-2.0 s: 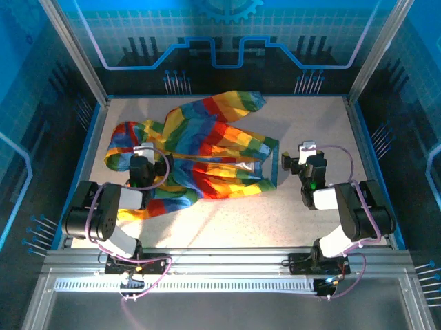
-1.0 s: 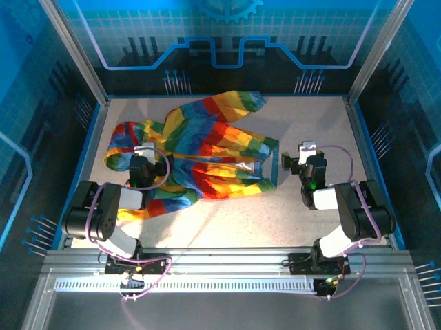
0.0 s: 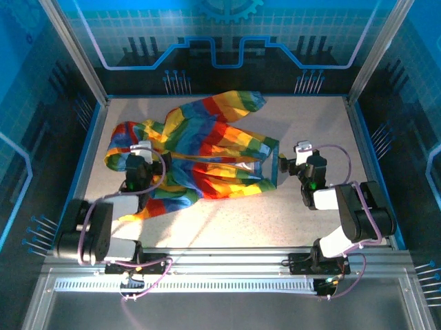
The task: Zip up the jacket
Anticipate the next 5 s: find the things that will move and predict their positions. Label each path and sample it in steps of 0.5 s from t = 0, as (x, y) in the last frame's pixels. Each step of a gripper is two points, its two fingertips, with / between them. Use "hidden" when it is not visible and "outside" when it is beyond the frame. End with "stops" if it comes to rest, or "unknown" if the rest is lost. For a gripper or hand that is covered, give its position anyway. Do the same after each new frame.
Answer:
rainbow striped hooded jacket: (192, 155) (192, 155) (192, 155) (197, 158) (200, 160) (213, 164) stops
robot's left gripper: (142, 152)/(165, 151) (155, 156)/(170, 154) (212, 182)/(226, 182) (201, 185)/(215, 183) (197, 166)/(210, 162) (207, 160)/(220, 159) (187, 181)/(198, 181) (206, 188)/(209, 190) (206, 178)/(206, 179) (218, 192)/(218, 192) (219, 189)/(220, 189)
robot's right gripper: (283, 154)/(306, 150) (262, 129)/(285, 120) (237, 147)/(249, 143) (246, 173)/(258, 171) (216, 206)/(227, 202) (228, 197)/(240, 195) (237, 192)/(242, 192) (242, 200)/(245, 200) (242, 200)/(245, 200) (243, 195)/(249, 195) (233, 179)/(239, 181)

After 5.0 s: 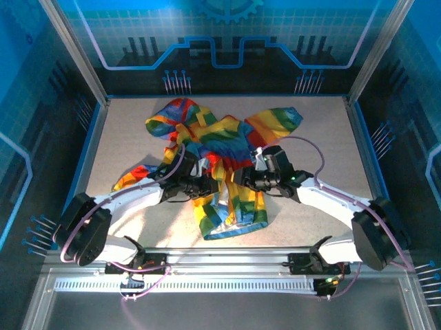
robot's left gripper: (219, 189)/(220, 189) (222, 188)/(222, 188) (223, 188)/(223, 188) (212, 191)/(219, 188) (209, 201)/(218, 198) (223, 199)/(223, 199) (220, 191)/(220, 191) (222, 194)/(222, 194) (221, 191)/(221, 191) (220, 192)/(221, 192) (210, 193)/(218, 190)
robot's right gripper: (232, 179)/(239, 181) (222, 174)/(228, 178) (219, 174)/(225, 178) (217, 173)/(218, 173) (219, 173)/(220, 173) (221, 173)/(222, 173) (227, 175)/(232, 177) (223, 179)/(228, 182) (222, 179)/(225, 182) (220, 183)/(224, 186) (221, 182)/(221, 182)

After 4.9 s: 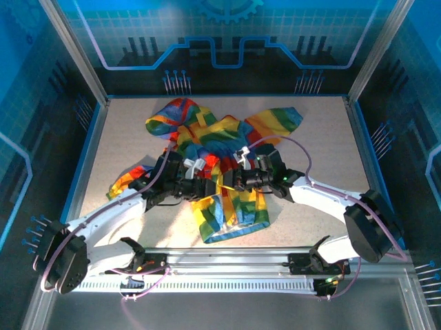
robot's left gripper: (216, 193)/(220, 191) (202, 186)/(207, 183) (212, 191)/(217, 187) (215, 191)/(218, 188) (217, 190)/(218, 189) (214, 192)/(217, 190) (215, 192)/(215, 191) (212, 199)/(212, 199) (208, 206)/(208, 206) stops
robot's right gripper: (219, 182)/(219, 183) (223, 180)/(224, 180) (222, 179)/(222, 179) (219, 180)/(220, 180) (218, 182)/(218, 182) (218, 183)/(219, 183) (218, 183)/(218, 183) (227, 184)/(232, 185) (243, 211)/(249, 211) (238, 213)/(244, 214) (236, 212)/(237, 212)

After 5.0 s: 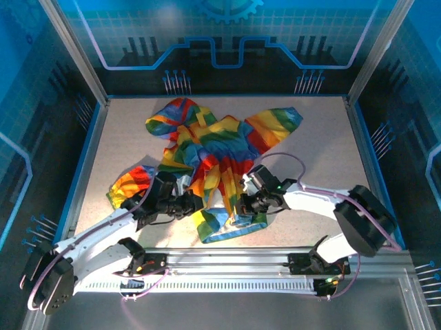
robot's left gripper: (205, 205)/(205, 205) (222, 199)/(222, 199) (236, 207)/(236, 207) (237, 207)/(237, 207) (227, 194)/(227, 194) (216, 182)/(216, 182) (217, 181)/(217, 181) (217, 181)/(217, 181) (214, 181)/(214, 181) (213, 179)/(213, 179) (211, 176)/(211, 176)
robot's right gripper: (236, 212)/(237, 212) (241, 196)/(241, 196) (243, 205)/(245, 205) (243, 212)/(247, 213) (244, 205)/(245, 205) (236, 188)/(236, 188) (230, 183)/(231, 183) (229, 183)/(229, 183) (229, 180)/(229, 180) stops

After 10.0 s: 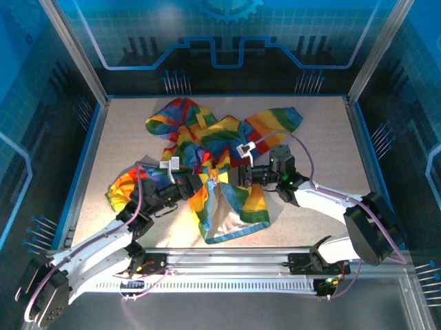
robot's left gripper: (207, 176)/(207, 176) (208, 176)/(208, 176) (208, 176)/(208, 176) (209, 180)/(209, 180) (210, 183)/(211, 183) (211, 186)/(211, 186) (210, 195)/(210, 195) (208, 194)/(208, 194) stops
robot's right gripper: (220, 178)/(220, 177) (219, 178)/(220, 178) (219, 177)/(219, 177) (219, 178)/(220, 178) (220, 180)/(221, 180) (221, 181)/(221, 181) (224, 187)/(228, 185) (228, 196)/(233, 187) (218, 208)/(222, 196) (211, 209)/(216, 196) (213, 198)/(214, 197)

